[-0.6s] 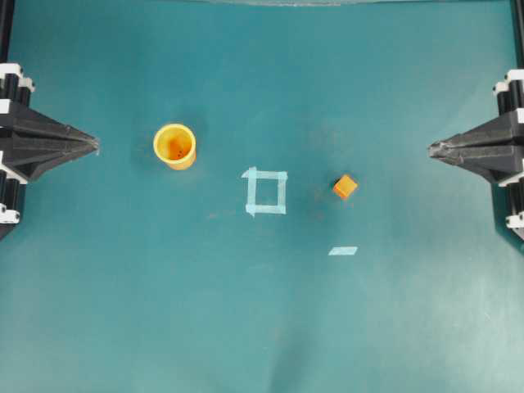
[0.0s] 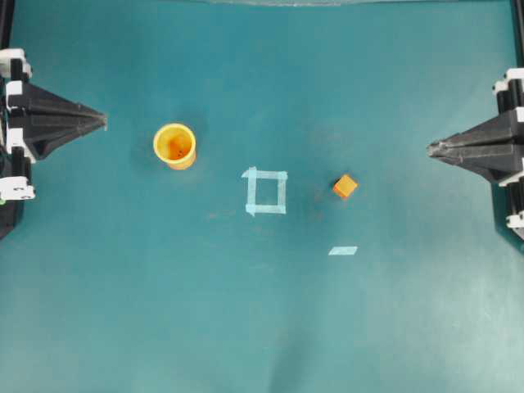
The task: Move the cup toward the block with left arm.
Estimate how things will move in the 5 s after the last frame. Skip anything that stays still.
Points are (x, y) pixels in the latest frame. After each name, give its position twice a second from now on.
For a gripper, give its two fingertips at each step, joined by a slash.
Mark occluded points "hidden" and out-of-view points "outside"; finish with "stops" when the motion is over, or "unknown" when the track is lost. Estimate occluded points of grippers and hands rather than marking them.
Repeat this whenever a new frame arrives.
orange plastic cup: (175, 147) (175, 147) (175, 147) (175, 147) (175, 147) (176, 147) (178, 147) (183, 143) (201, 139) (255, 139) (310, 140)
robot's left gripper: (102, 116)/(102, 125) (101, 96)/(103, 138) (109, 93)/(116, 150) (131, 118)/(140, 170) (139, 133)/(151, 181) (156, 140)/(168, 185) (172, 137)/(185, 181) (184, 125)/(198, 169) (207, 121)/(218, 158) (265, 115)/(276, 155) (329, 125)/(339, 168)

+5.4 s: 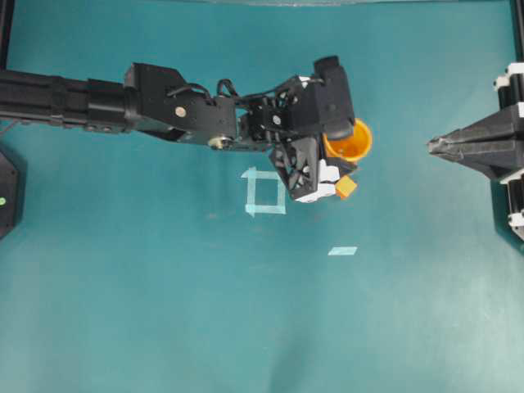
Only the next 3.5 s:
orange plastic cup: (347, 142) (360, 160) (362, 160) (360, 161) (359, 161) stops
robot's left gripper: (356, 128)/(363, 172) (370, 145)/(373, 191) (371, 146)/(374, 191) (371, 146)/(374, 191) (373, 145)/(377, 190) (361, 150)/(365, 193) stops

